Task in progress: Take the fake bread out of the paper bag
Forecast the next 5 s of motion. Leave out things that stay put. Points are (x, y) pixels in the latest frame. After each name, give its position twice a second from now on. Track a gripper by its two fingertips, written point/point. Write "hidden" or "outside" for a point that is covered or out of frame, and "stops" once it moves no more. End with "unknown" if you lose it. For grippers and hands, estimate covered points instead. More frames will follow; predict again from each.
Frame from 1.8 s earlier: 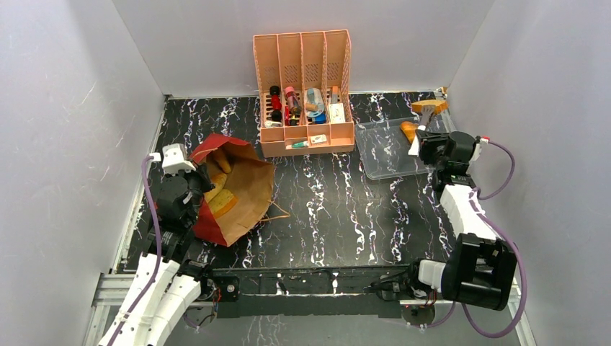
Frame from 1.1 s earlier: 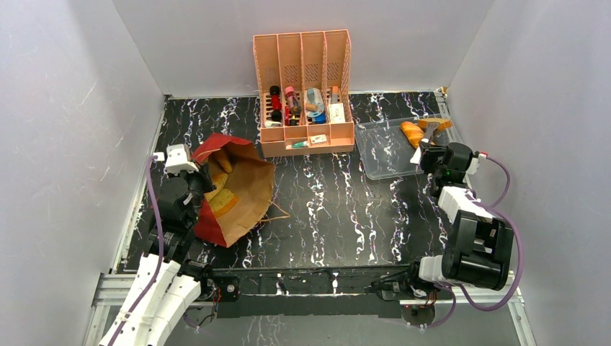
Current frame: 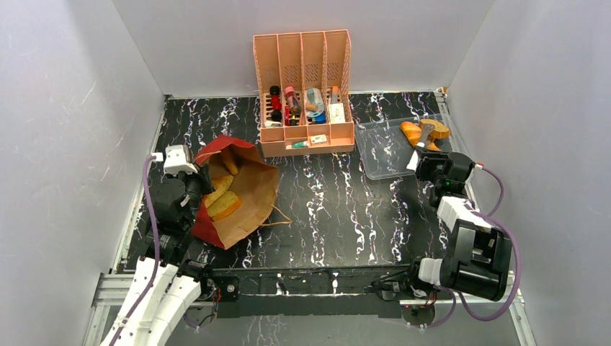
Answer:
metal tongs with white handle: (420, 147) (419, 150) (393, 156) (374, 172) (348, 189) (315, 208) (282, 227) (267, 236) (264, 239) (261, 241) (254, 241)
robot's left gripper: (206, 164)/(206, 164) (206, 165)/(206, 165) (207, 165)/(207, 165) (209, 166)/(209, 166) (214, 166)/(214, 166) (218, 164)/(218, 164) (219, 163)/(219, 163) (217, 164)/(217, 164) (220, 167)/(220, 167) stops
robot's right gripper: (414, 150)/(413, 157) (413, 153)/(412, 160) (388, 158)/(388, 164) (361, 181)/(362, 185) (359, 193)/(360, 197) (327, 184)/(329, 187) (282, 229)/(285, 230) (272, 247)/(276, 249) (268, 250)/(272, 254) (261, 249)/(266, 255) (252, 248)/(256, 254)

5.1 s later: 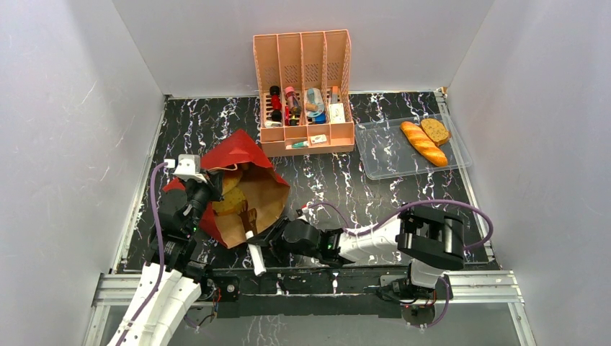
metal tongs with white handle: (252, 241) (250, 236) (247, 237) (243, 239) (242, 236) (242, 233) (242, 227) (244, 227) (254, 231) (261, 231) (275, 230)
seeded bread slice: (228, 201) (228, 199) (229, 199) (229, 200) (229, 197) (230, 194) (230, 192) (231, 193) (236, 196) (243, 192) (254, 184)
robot's right gripper: (249, 246)/(254, 253) (246, 243)/(250, 250) (242, 249)/(246, 255) (241, 248)/(245, 255) (243, 244)/(247, 251) (240, 242)/(243, 249) (240, 236)/(241, 238) (243, 235)/(244, 238) (253, 243)/(254, 245) (261, 244)/(262, 246) (272, 242)/(273, 244)

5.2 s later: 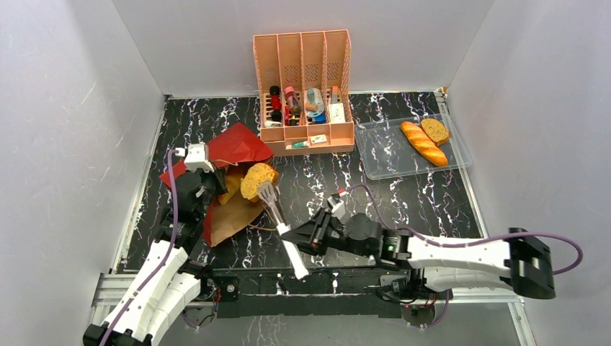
metal tongs with white handle: (283, 229) (322, 217) (341, 197) (359, 177) (378, 157) (380, 161) (381, 167) (372, 174) (372, 185) stops
seeded bread slice: (259, 181) (308, 162) (335, 152) (362, 142) (390, 132) (390, 134) (390, 138) stops
robot's right gripper: (283, 243)/(284, 245) (319, 231)/(320, 232) (324, 205)/(326, 206) (327, 149)/(328, 151) (372, 162)/(372, 164) (374, 165)/(374, 167) (376, 172)/(376, 174) (378, 166)/(377, 175) (378, 173)/(378, 182) (383, 177)/(391, 188) (366, 183)/(384, 191)

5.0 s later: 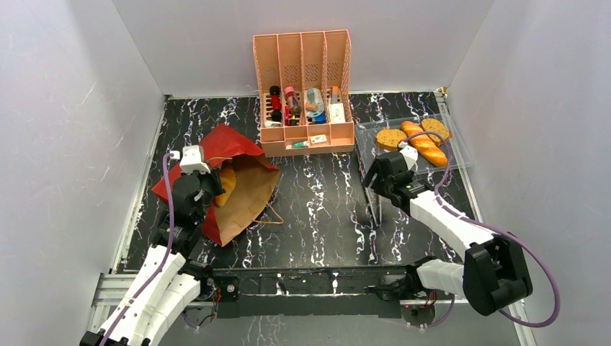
metal tongs with white handle: (371, 187) (371, 187) (371, 187) (371, 187) (369, 187) (367, 185) (357, 187) (334, 199) (296, 226) (273, 230) (255, 225)
robot's right gripper: (366, 183)/(384, 191) (365, 192)/(388, 197) (363, 198)/(385, 201) (365, 200)/(379, 202) (364, 196)/(373, 198) (364, 195)/(371, 197) (358, 198)/(363, 200) (338, 209)/(342, 211) (302, 240)/(306, 240) (274, 241)/(279, 242) (258, 238)/(264, 241)

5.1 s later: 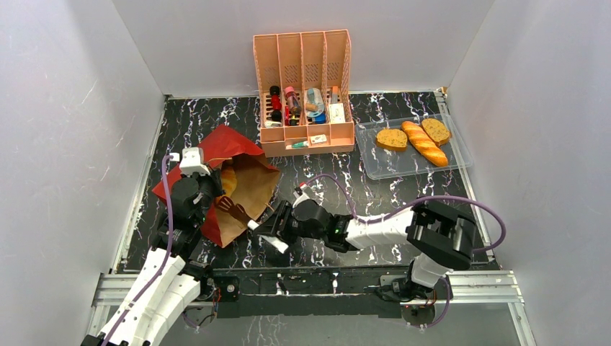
metal tongs with white handle: (251, 225) (247, 218) (250, 215) (252, 211) (244, 206) (240, 203) (238, 200) (239, 202) (235, 205) (233, 201) (246, 207)
robot's right gripper: (257, 235)/(263, 239) (246, 228)/(252, 233) (245, 226)/(251, 231) (256, 221)/(262, 227) (244, 213)/(251, 220) (238, 212)/(245, 218) (238, 211)/(243, 216) (238, 212)/(242, 217) (232, 213)/(239, 219) (233, 213)/(233, 213) (246, 219)/(247, 221)

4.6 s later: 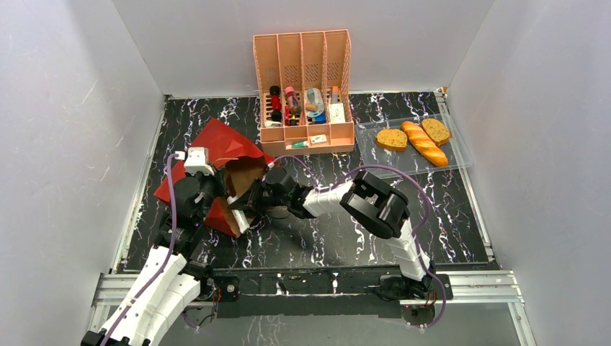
metal tongs with white handle: (232, 200) (249, 208) (265, 212) (296, 211) (318, 209) (330, 194) (354, 160) (368, 156) (376, 157) (382, 159) (386, 160)
golden croissant: (219, 177) (234, 184) (249, 187) (265, 180) (293, 170) (319, 156) (352, 129) (366, 135) (372, 140) stops
robot's right gripper: (233, 213)/(233, 214) (247, 220)/(248, 221) (263, 224)/(264, 226) (293, 225)/(294, 227) (318, 226)/(319, 228) (336, 209)/(337, 210) (345, 172)/(346, 174) (370, 156)/(371, 158) (371, 163)/(372, 167) (375, 166)/(376, 173) (383, 163)/(384, 170)

